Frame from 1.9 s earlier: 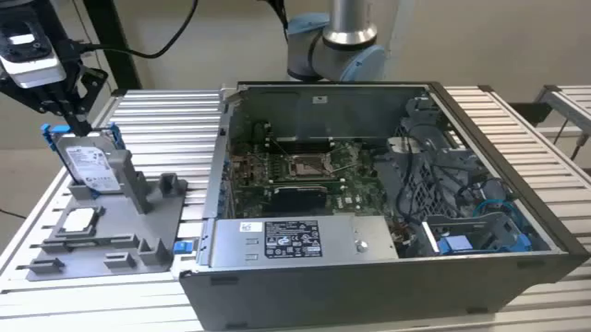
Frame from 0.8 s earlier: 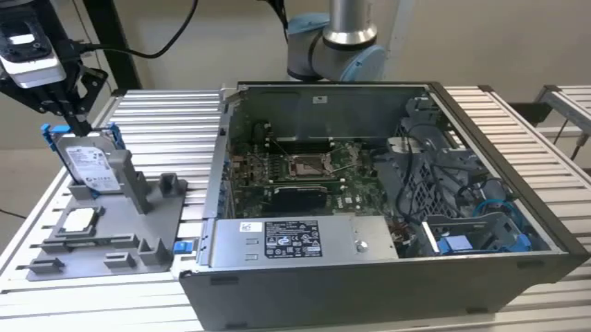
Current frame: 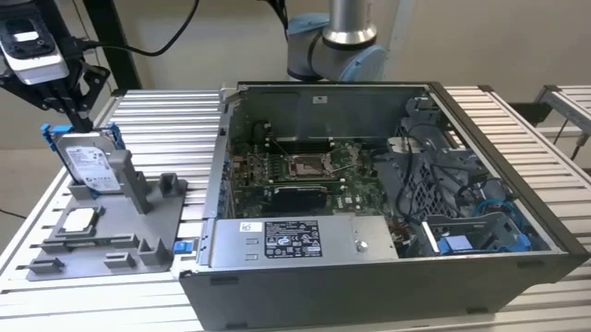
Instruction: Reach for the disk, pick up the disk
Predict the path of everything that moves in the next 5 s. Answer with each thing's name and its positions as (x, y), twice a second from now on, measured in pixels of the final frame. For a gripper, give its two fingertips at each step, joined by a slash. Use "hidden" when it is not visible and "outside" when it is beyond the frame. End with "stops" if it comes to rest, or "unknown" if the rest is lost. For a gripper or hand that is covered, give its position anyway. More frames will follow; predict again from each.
gripper: (85, 130)/(85, 130) (89, 125)/(89, 125) (92, 120)/(92, 120) (94, 115)/(94, 115) (90, 114)/(90, 114) (81, 114)/(81, 114) (71, 115)/(71, 115) (63, 115)/(63, 115) (58, 115)/(58, 115) stops

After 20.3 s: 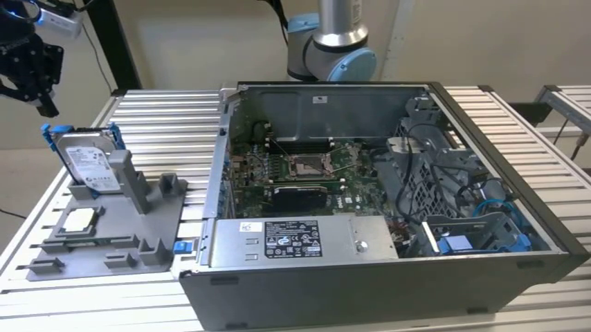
gripper: (50, 116)/(50, 116) (51, 116)/(51, 116) (51, 116)/(51, 116) (52, 117)/(52, 117) (57, 108)/(43, 120) (64, 95)/(30, 126) stops

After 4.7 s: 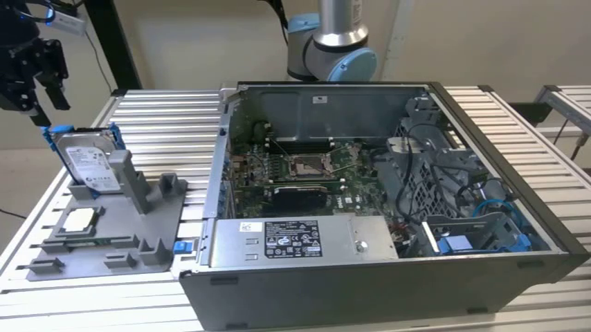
gripper: (66, 98)/(32, 128) (66, 99)/(33, 130) (69, 103)/(36, 134) (71, 108)/(40, 138) (74, 111)/(43, 142) (76, 115)/(46, 146) (78, 119)/(50, 151) (80, 124)/(53, 155) (82, 128)/(56, 159) (84, 131)/(59, 163) (86, 135)/(62, 166)

